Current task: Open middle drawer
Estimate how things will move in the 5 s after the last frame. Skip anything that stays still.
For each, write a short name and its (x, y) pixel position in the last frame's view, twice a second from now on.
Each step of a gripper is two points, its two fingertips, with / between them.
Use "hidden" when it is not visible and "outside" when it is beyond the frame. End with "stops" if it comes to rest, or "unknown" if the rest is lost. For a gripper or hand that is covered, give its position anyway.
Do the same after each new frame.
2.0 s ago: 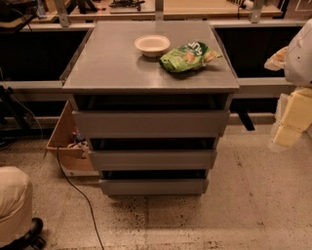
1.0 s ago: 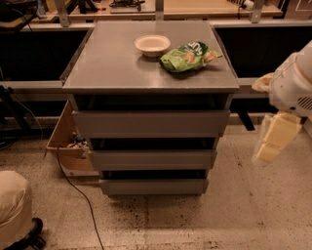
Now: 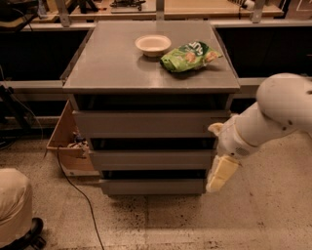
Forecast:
robot gripper with yellow fingers: (211, 190)/(209, 128) (204, 194)/(202, 135) (197, 194)/(198, 138) (191, 192)/(195, 141) (186, 192)/(192, 146) (183, 192)/(189, 149) (180, 189)/(187, 147) (179, 184)/(186, 144) (178, 180)/(186, 141) (178, 179)/(186, 142) (181, 180)/(187, 148)

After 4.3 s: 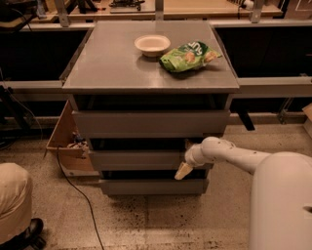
gray drawer: (153, 142) (153, 144) (153, 147) (153, 149) (153, 150) (153, 151) (153, 151) (153, 152) (153, 157) (153, 163) (153, 161)
robot gripper with yellow fingers: (177, 178)/(186, 141) (180, 180)/(187, 146) (183, 181)/(187, 151) (185, 184)/(188, 154) (187, 188)/(189, 153) (188, 193)/(191, 152) (187, 195)/(189, 153) (185, 188)/(186, 160) (186, 180)/(185, 170) (190, 186)/(188, 179) (192, 179)/(190, 172)

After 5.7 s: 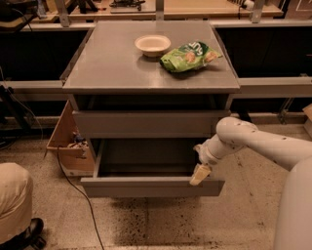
gray drawer: (153, 161) (153, 161) (153, 161) (153, 161) (153, 161) (153, 162) (153, 164) (153, 171) (153, 178) (153, 183) (153, 186)
robot gripper with yellow fingers: (193, 184)/(195, 148) (188, 175)/(188, 156) (185, 166)/(183, 164) (183, 169)/(180, 166) (180, 171)/(178, 169) (178, 174)/(176, 172) (177, 179)/(175, 177) (174, 191)/(172, 188) (171, 201)/(169, 199) (168, 207)/(166, 205) (165, 211)/(163, 209)

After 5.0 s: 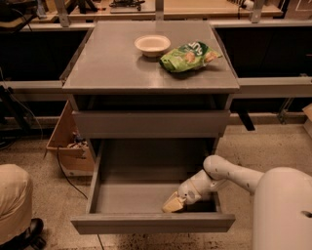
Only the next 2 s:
gray drawer: (153, 186) (153, 190) (153, 194) stops
robot gripper with yellow fingers: (165, 211)/(163, 209) (167, 217)/(165, 214) (169, 221)/(167, 218) (181, 207)/(179, 203) (198, 189)/(195, 186)

